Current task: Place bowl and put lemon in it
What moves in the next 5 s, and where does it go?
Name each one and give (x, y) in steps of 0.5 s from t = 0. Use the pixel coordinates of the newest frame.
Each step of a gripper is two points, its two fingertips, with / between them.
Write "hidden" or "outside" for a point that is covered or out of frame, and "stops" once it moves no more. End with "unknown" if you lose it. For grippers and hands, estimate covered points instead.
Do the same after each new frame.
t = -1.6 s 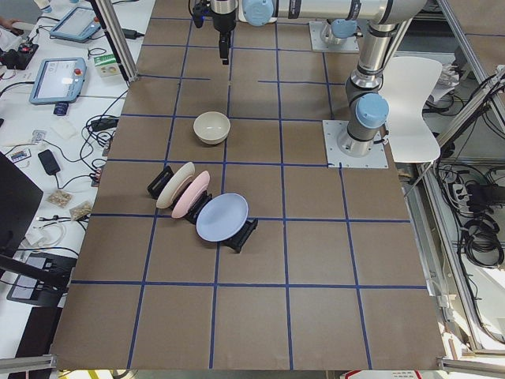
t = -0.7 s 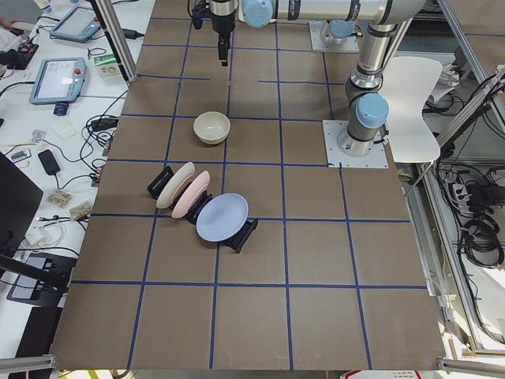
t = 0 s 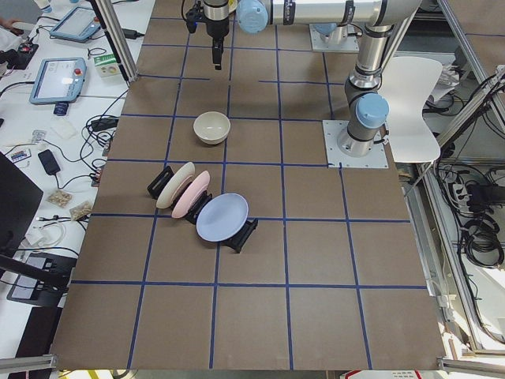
cream bowl: (211, 128) (211, 128) (211, 128) (211, 128) (211, 128) (209, 127) (205, 125) (213, 105) (221, 85) (227, 70) (228, 71)
yellow lemon: (225, 2) (225, 2) (225, 2) (225, 2) (225, 2) hidden hidden hidden hidden hidden (240, 2)
robot's left gripper: (220, 69)/(222, 52) (210, 88)/(211, 71) (207, 118)/(208, 100) (208, 141)/(208, 124) (210, 148)/(211, 131) (209, 148)/(210, 136) (206, 139)/(206, 139) (202, 105)/(202, 105) (219, 79)/(219, 79) (229, 80)/(229, 80) (222, 82)/(223, 70)
robot's right gripper: outside outside outside (225, 3)/outside (226, 4)/outside outside outside outside outside outside outside

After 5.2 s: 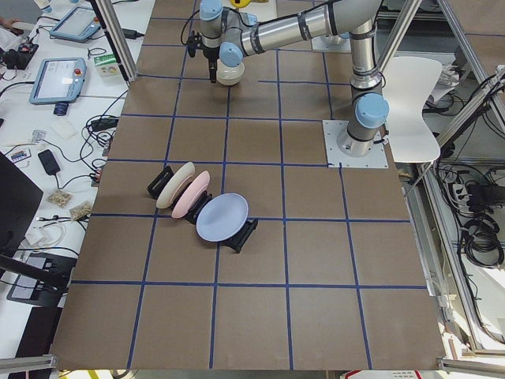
yellow lemon: (240, 2) (232, 31) (227, 54) (227, 63) (228, 72) stops
robot's left gripper: (215, 82)/(215, 67) (210, 78)/(209, 63) (221, 73)/(220, 59) (234, 68)/(232, 54) (235, 69)/(233, 55) (236, 71)/(234, 57) (237, 64)/(235, 51) (238, 62)/(236, 48) (240, 62)/(240, 47) (238, 61)/(241, 47) (232, 63)/(235, 47)
robot's right gripper: (240, 3)/outside (229, 37)/(231, 31) (225, 62)/(226, 55) (228, 75)/(229, 68) (229, 76)/(229, 66) (229, 50)/(230, 38) (242, 5)/outside outside stops

